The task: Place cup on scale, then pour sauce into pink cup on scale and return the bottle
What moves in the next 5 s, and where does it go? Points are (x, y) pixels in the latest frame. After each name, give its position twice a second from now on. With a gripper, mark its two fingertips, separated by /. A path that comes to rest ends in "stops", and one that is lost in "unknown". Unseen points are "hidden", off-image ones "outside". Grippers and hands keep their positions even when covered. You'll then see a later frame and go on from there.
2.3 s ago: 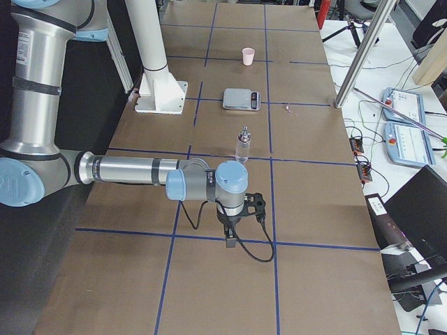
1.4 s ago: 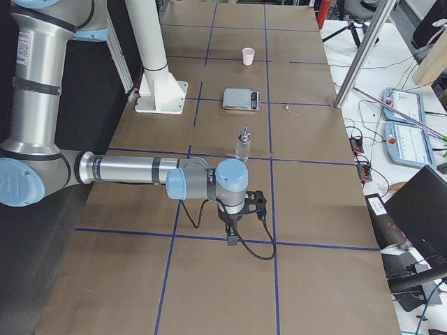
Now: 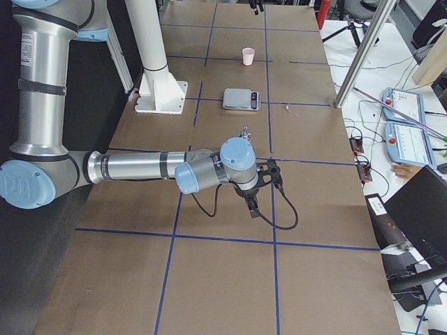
pink cup: (248, 57) (248, 57) (248, 57) (248, 57) (248, 57) (249, 57) (252, 64) (254, 70) (252, 78) (247, 85) (244, 87)
robot's left gripper: (263, 13)/(258, 16) (254, 32)/(252, 36) (256, 41)/(256, 46) (254, 47)/(254, 50) (252, 50)/(252, 53) (252, 51)/(252, 51) (257, 52)/(257, 52) (262, 59)/(262, 59) (254, 74)/(254, 74) (249, 78)/(249, 78) (247, 80)/(247, 80)

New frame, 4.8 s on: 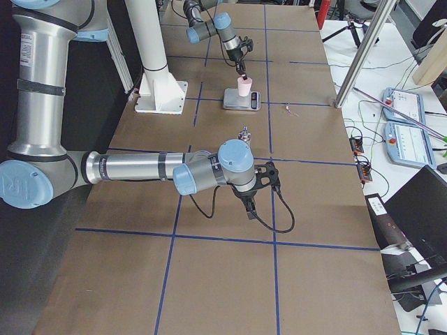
robot's left gripper: (247, 80)/(247, 80) (247, 81)/(247, 81) (247, 80)/(246, 83) (245, 72)/(243, 79) (259, 52)/(255, 60) (279, 14)/(271, 22) outside/(266, 2) outside stops
robot's right gripper: (247, 191)/(253, 214) (247, 190)/(253, 213) (247, 190)/(253, 213) (247, 190)/(253, 213) (247, 189)/(253, 212) (250, 173)/(255, 196) (250, 150)/(253, 172) (241, 129)/(242, 149) (228, 122)/(226, 140) (224, 126)/(223, 142) (229, 139)/(229, 154)

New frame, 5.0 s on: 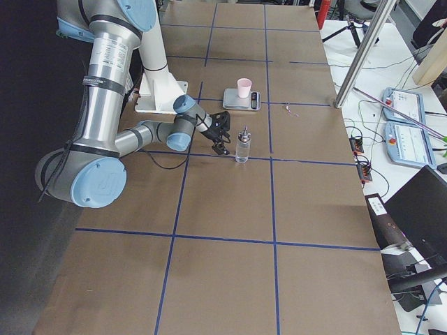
clear glass sauce bottle with metal spout: (243, 147) (243, 147) (243, 147) (243, 147) (243, 147) (243, 147) (243, 147) (244, 140) (247, 130) (249, 123) (251, 116)
robot's right gripper: (229, 138)/(228, 154) (233, 143)/(233, 159) (235, 145)/(235, 160) (238, 146)/(238, 160) (240, 144)/(241, 158) (242, 143)/(243, 157) (244, 141)/(245, 155) (248, 141)/(248, 151) (250, 125)/(251, 136) (252, 117)/(253, 127) (252, 112)/(255, 120)

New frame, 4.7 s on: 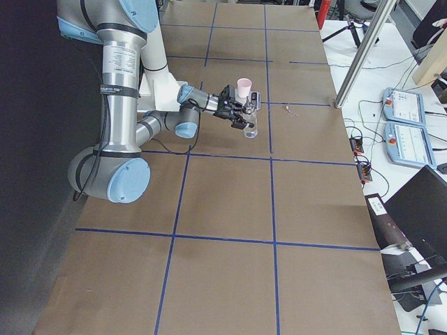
clear glass sauce bottle with metal spout: (250, 120) (252, 113) (254, 106) (256, 99) (256, 97) (257, 96) (258, 95) (257, 93) stops
robot's right gripper: (253, 115)/(254, 124) (252, 110)/(256, 116) (255, 100)/(259, 102) (256, 102)/(261, 100) (256, 103)/(261, 96) (259, 100)/(264, 91) (259, 99)/(263, 89) (258, 97)/(261, 87) stops

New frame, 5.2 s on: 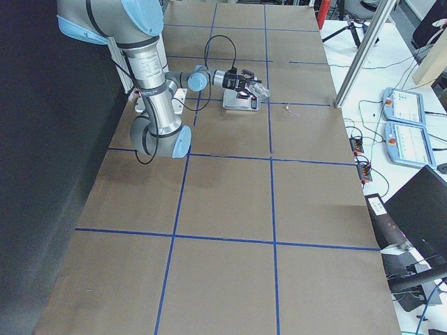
clear glass sauce bottle with metal spout: (257, 89) (257, 90) (257, 92) (258, 93) (256, 93) (254, 93) (251, 97) (244, 116) (243, 130) (244, 135) (244, 138)
robot's right gripper: (259, 95)/(262, 84) (259, 95)/(262, 83) (259, 94)/(262, 83) (259, 94)/(262, 85) (257, 96)/(261, 89) (254, 91)/(259, 91) (253, 94)/(255, 101) (247, 114)/(249, 123) (246, 129)/(247, 139) (247, 135)/(248, 145) (247, 135)/(246, 145)

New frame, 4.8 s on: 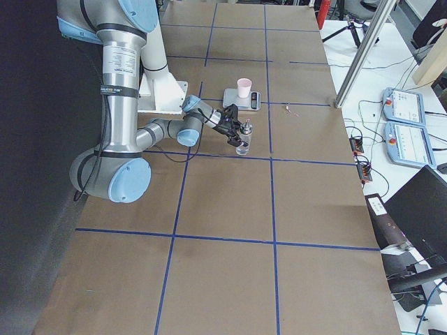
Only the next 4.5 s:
robot's right gripper: (247, 136)/(247, 145) (245, 135)/(245, 145) (244, 136)/(244, 146) (244, 137)/(243, 147) (243, 138)/(243, 147) (243, 138)/(242, 149) (242, 136)/(241, 149) (239, 136)/(238, 149) (232, 137)/(232, 150) (223, 140)/(224, 153)

